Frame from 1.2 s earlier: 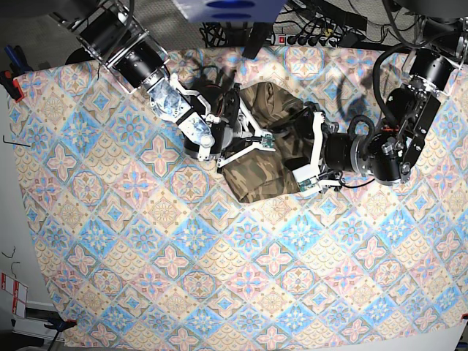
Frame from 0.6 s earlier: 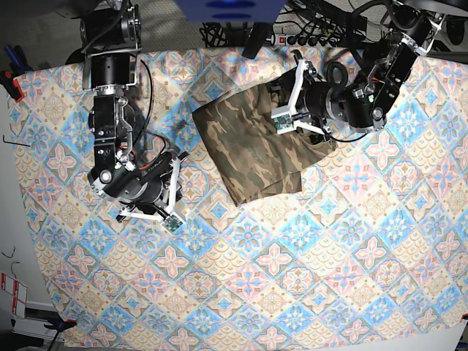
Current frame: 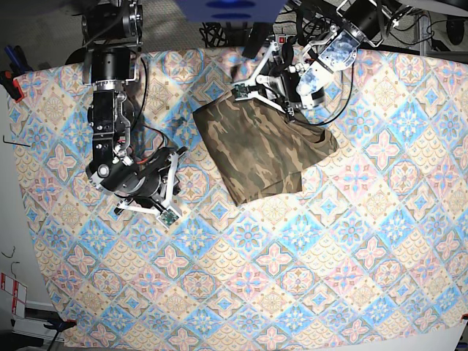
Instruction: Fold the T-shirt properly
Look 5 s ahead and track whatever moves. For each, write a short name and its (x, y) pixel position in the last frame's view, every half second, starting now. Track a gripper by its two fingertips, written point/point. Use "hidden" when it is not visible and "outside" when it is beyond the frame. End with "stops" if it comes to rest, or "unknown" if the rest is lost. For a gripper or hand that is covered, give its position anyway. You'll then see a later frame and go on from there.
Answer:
camouflage T-shirt: (260, 143) (265, 159) (268, 159) (270, 159) (262, 167) (254, 175) stops
robot's left gripper: (260, 68)/(260, 67) (293, 113)/(292, 113) (289, 121)/(289, 121) (289, 121)/(288, 120) (288, 153)/(287, 153) (274, 177)/(273, 176) (293, 184)/(292, 184) (301, 151)/(300, 151) (309, 121)/(309, 121) (295, 87)/(295, 87) (295, 51)/(295, 51)
robot's right gripper: (175, 174)/(170, 178) (182, 155)/(178, 161) (208, 179)/(204, 185) (215, 174)/(212, 179) (215, 140)/(214, 147) (219, 150)/(217, 156) (163, 172)/(159, 177) (118, 138)/(113, 143) (104, 108)/(98, 111) (96, 69)/(93, 70) (108, 44)/(106, 45)

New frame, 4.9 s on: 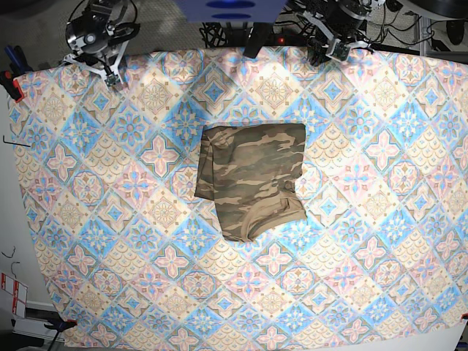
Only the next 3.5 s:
robot's left gripper: (297, 61)/(296, 61) (289, 32)/(289, 32) (282, 19)/(282, 19) (280, 9)/(280, 9) (285, 7)/(285, 6) (305, 18)/(305, 18) (318, 23)/(318, 23) (318, 26)/(318, 26)
robot's right gripper: (105, 47)/(102, 48) (106, 24)/(103, 25) (124, 1)/(122, 2) outside outside (165, 3)/(163, 3) (151, 7)/(149, 7) (176, 9)/(174, 8)

